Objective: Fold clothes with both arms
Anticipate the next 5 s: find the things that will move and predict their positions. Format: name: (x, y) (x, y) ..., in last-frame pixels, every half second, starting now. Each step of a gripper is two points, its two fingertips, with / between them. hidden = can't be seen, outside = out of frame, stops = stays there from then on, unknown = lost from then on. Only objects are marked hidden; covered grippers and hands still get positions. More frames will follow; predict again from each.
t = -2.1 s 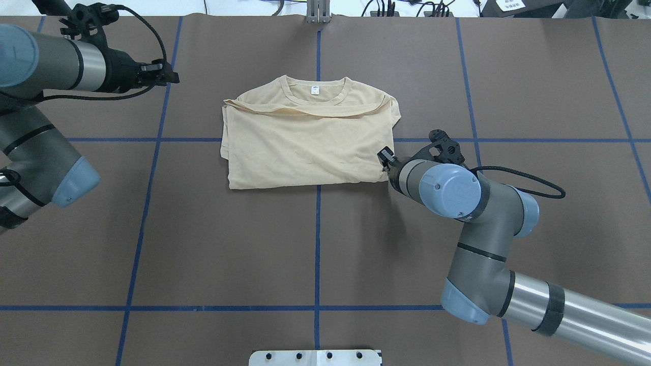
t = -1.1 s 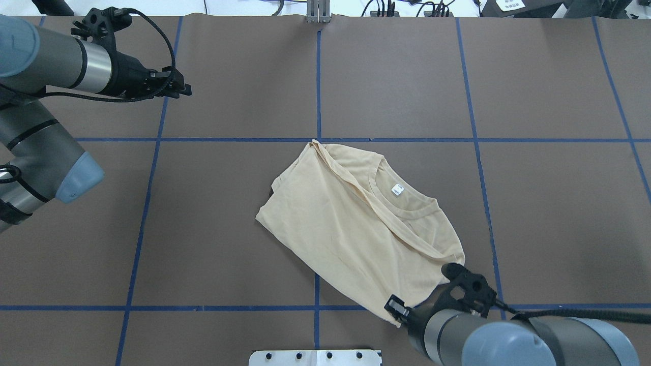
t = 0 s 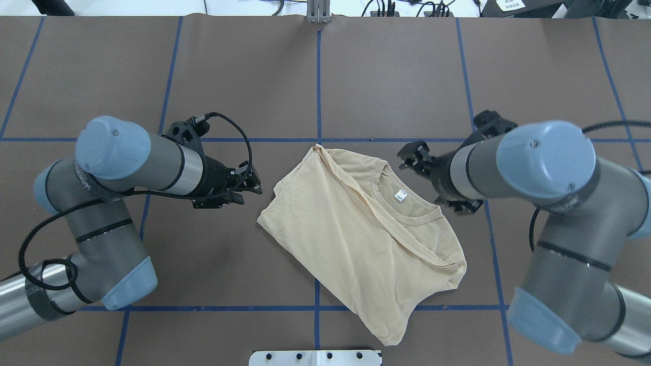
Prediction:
cream T-shirt: (363, 234) (363, 234) (363, 234) (363, 234) (363, 234) (356, 227) (300, 187) (286, 166) stops
robot's left gripper: (243, 198)/(260, 188) (251, 217)/(268, 208) (254, 217)/(270, 209) (256, 217)/(271, 210) (259, 216)/(267, 212) (255, 187)/(255, 187) (243, 94)/(243, 94) (228, 52)/(241, 50) (170, 50)/(187, 47) (141, 58)/(159, 56) (136, 60)/(153, 58)
robot's right gripper: (404, 168)/(436, 200) (432, 127)/(464, 154) (433, 124)/(464, 150) (432, 124)/(464, 150) (432, 125)/(464, 151) (432, 125)/(464, 151) (431, 125)/(462, 150) (400, 130)/(432, 156) (333, 175)/(368, 197) (293, 215)/(321, 218) (295, 242)/(310, 239)

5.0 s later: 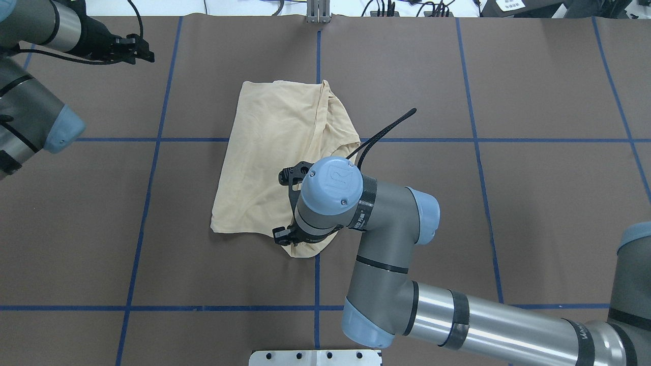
robot's right gripper: (295, 242)/(310, 238) (297, 242)/(304, 240) (313, 237)/(314, 237) (323, 249)/(323, 249) (324, 253)/(328, 253) (313, 235)/(337, 246) (317, 222)/(337, 248) (316, 224)/(338, 252) (315, 221)/(335, 247) (318, 226)/(331, 243) (324, 234)/(325, 235)

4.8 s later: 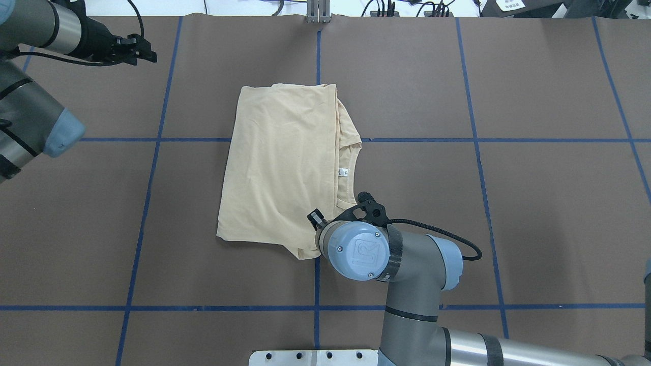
cream T-shirt: (289, 170) (291, 172) (294, 174) (299, 178) (299, 178) (299, 178) (300, 179) (300, 180) (301, 182) (301, 208) (299, 194)
robot's left gripper: (137, 60)/(156, 58) (144, 64)/(162, 60) (193, 140)/(211, 130) (228, 224)/(245, 213) (234, 247)/(249, 237) (233, 251)/(248, 242) (234, 251)/(247, 243) (242, 249)/(242, 249) (244, 252)/(244, 252) (234, 264)/(234, 263) (233, 223)/(233, 223)
robot's right gripper: (323, 233)/(325, 236) (330, 235)/(331, 236) (337, 238)/(338, 238) (346, 240)/(347, 241) (346, 241)/(346, 242) (346, 242)/(346, 243) (346, 243)/(347, 244) (345, 245)/(346, 246) (345, 244)/(345, 245) (356, 261)/(357, 262) (351, 218)/(352, 219)

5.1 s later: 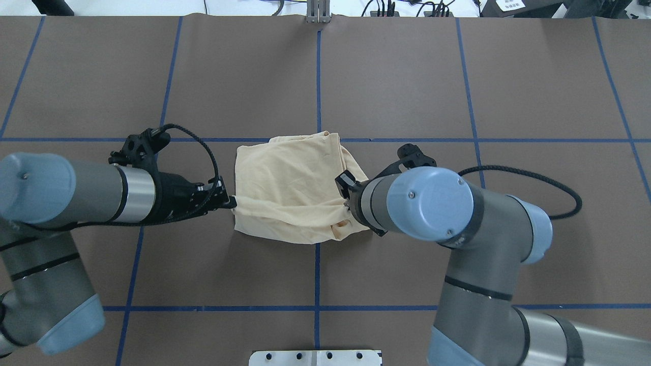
cream T-shirt: (299, 189) (301, 182) (302, 174) stops
robot's left gripper: (235, 202)/(235, 202) (240, 145)/(240, 145) (219, 104)/(229, 100) (191, 86)/(220, 73) (122, 64)/(153, 62) outside/(16, 68) outside outside outside outside outside
robot's right gripper: (349, 203)/(350, 204) (344, 168)/(345, 169) (344, 107)/(352, 113) (366, 55)/(396, 75) (460, 51)/(496, 60) (597, 46)/(636, 48) outside outside outside outside outside

